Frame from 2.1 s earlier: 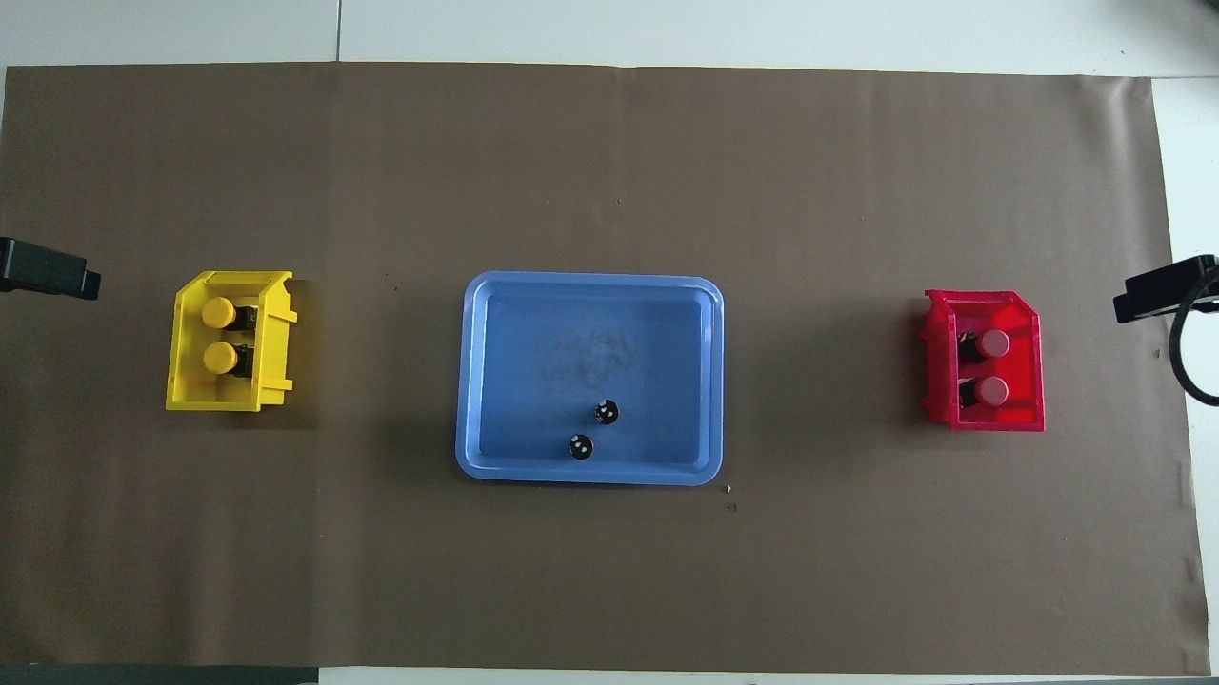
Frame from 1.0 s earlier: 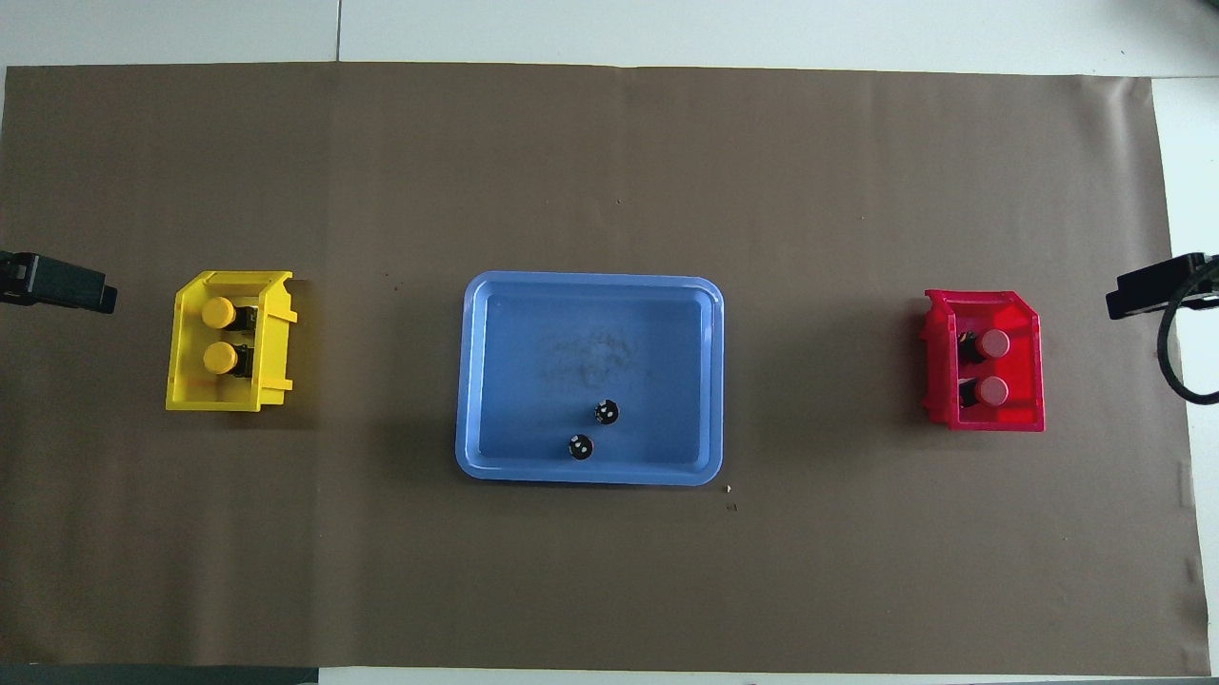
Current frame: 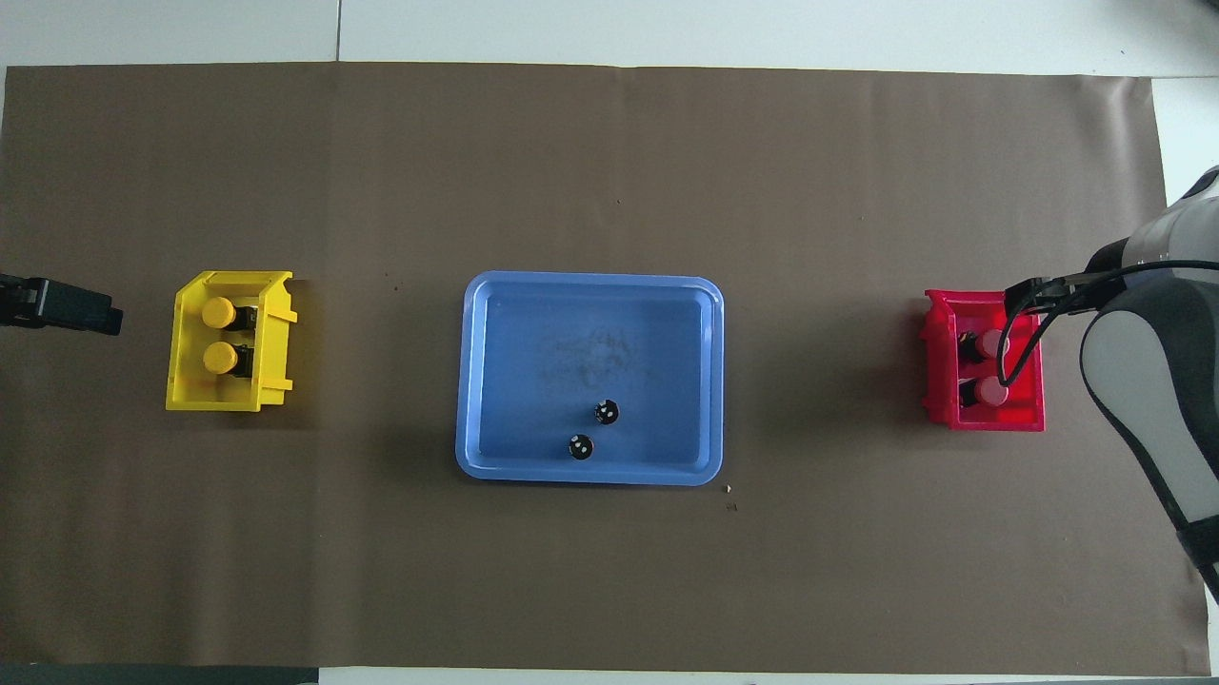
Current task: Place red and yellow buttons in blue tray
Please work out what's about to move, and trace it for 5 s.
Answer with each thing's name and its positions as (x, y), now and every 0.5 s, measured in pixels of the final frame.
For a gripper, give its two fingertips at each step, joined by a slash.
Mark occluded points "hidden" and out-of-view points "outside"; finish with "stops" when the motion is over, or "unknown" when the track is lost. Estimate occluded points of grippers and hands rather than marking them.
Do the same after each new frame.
red push button: (985, 346) (985, 346) (985, 346) (985, 346) (989, 343) (972, 292) (785, 276) hidden hidden hidden (613, 352)
yellow push button: (229, 314) (229, 314) (229, 314) (229, 314) (229, 314) (229, 314) (229, 314) (229, 314) (229, 314) (233, 302) (244, 277)
robot's left gripper: (106, 319)/(7, 312) (109, 321)/(10, 314) (112, 329)/(14, 322) (116, 330)/(18, 324) (115, 331)/(17, 325) (139, 317)/(47, 312) (198, 300)/(133, 300) (231, 289)/(176, 290) (247, 305)/(195, 306) (231, 299)/(201, 300) (244, 260)/(207, 263)
robot's right gripper: (1072, 303)/(1014, 307) (1044, 310)/(992, 312) (1023, 330)/(973, 330) (1013, 340)/(966, 340) (1007, 341)/(977, 342) (1045, 286)/(1009, 288) (791, 252)/(756, 248) (662, 303)/(630, 298) (640, 337)/(610, 333) (639, 350)/(606, 346) (763, 280)/(687, 260)

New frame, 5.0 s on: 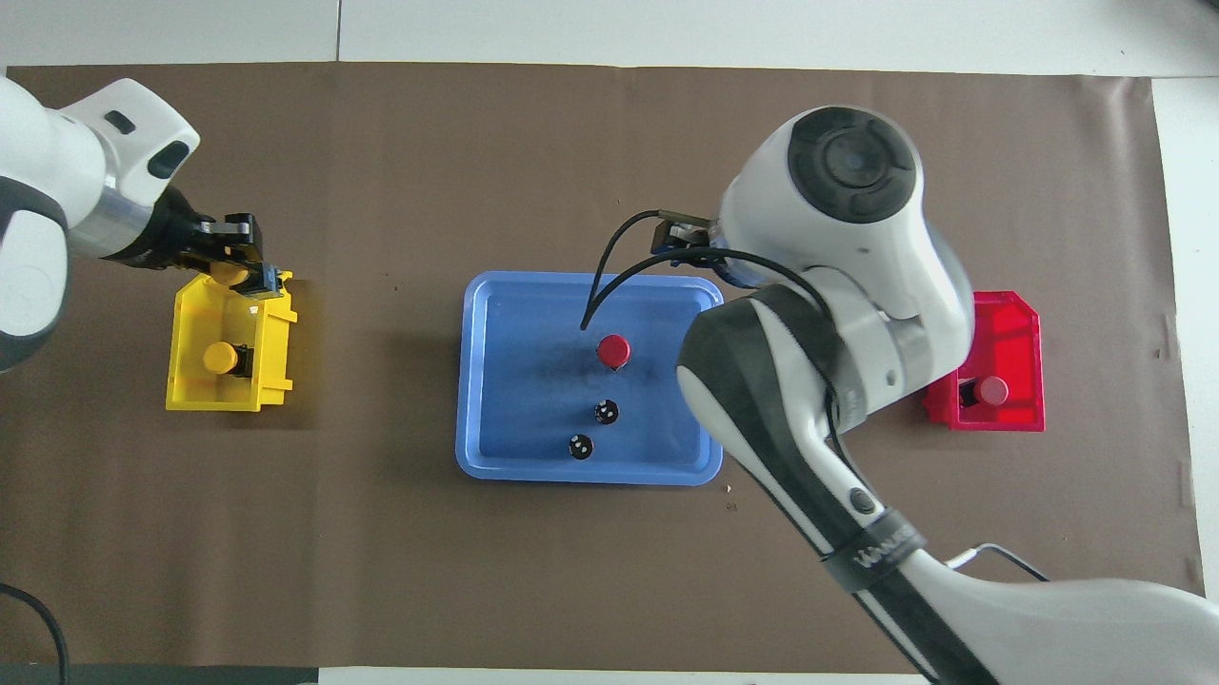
red push button: (985, 392) (985, 392) (985, 392) (985, 392) (985, 392) (985, 392) (985, 392) (985, 392) (985, 392) (974, 372) (871, 308)
yellow push button: (244, 276) (480, 325) hidden hidden (566, 350) stops
robot's left gripper: (252, 260)/(215, 264) (502, 312)/(470, 319) (572, 338)/(543, 346) (581, 327)/(518, 344) (450, 307)/(372, 313) (200, 294)/(113, 292) (147, 316)/(50, 313) (152, 318)/(56, 314) (153, 319)/(57, 315) (153, 319)/(57, 315) (173, 319)/(82, 316)
robot's right gripper: (774, 276)/(696, 256) (1071, 280)/(991, 278) (1062, 338)/(999, 335) (1036, 379)/(981, 378) (1029, 379)/(981, 380) (1028, 383)/(984, 385) (1026, 381)/(984, 382) (1023, 379)/(981, 381) (1012, 384)/(974, 387) (1036, 364)/(1004, 366) (881, 297)/(846, 294)

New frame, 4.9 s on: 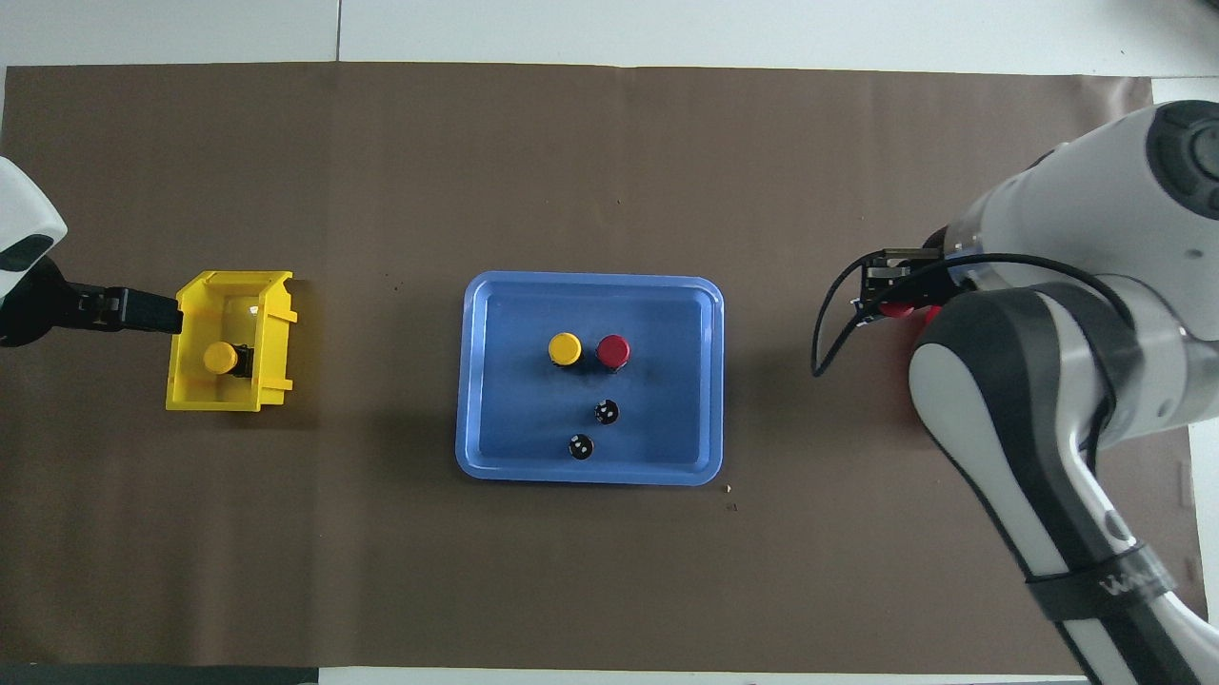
red push button: (893, 306) (705, 318) hidden hidden (689, 354) stops
yellow push button: (229, 358) (229, 358) (229, 358) (229, 358) (229, 358) (196, 317) (435, 351) (488, 350) (500, 347) stops
robot's left gripper: (168, 319)/(76, 316) (234, 345)/(167, 342) (249, 353)/(190, 353) (246, 354)/(193, 355) (237, 356)/(194, 357) (184, 307)/(149, 307) (454, 340)/(421, 345) (497, 338)/(467, 345) (513, 333)/(452, 347) (443, 335)/(361, 336) (204, 329)/(106, 333)
robot's right gripper: (915, 299)/(879, 297) (734, 320)/(702, 315) (718, 354)/(688, 350) (719, 352)/(684, 347) (828, 296)/(749, 280) (1115, 277)/(1013, 254) outside/(1160, 298) outside/(1198, 302) outside/(1185, 300) stops

